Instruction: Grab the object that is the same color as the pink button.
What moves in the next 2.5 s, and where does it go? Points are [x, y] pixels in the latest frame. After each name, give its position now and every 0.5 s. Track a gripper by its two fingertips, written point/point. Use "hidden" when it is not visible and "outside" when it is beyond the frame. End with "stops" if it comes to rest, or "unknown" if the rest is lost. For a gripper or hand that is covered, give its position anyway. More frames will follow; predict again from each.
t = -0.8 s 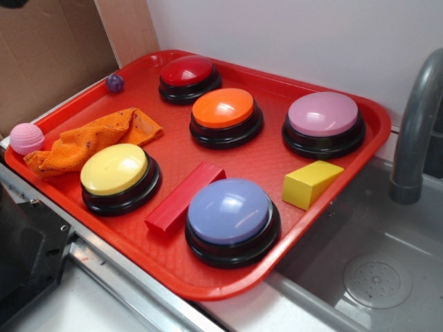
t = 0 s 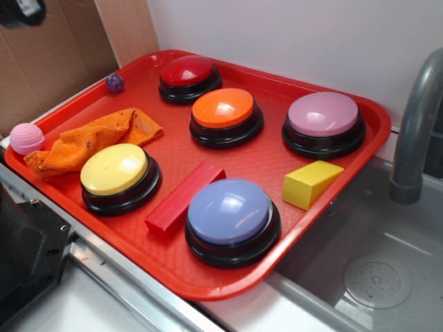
pink dimpled ball: [27, 139] [27, 139] [27, 139] [27, 139] [28, 138] [35, 122]
robot's right gripper: outside/[36, 23] outside/[45, 64] outside/[45, 103] outside/[46, 122] [2, 142]/[44, 126] [17, 133]/[48, 124]

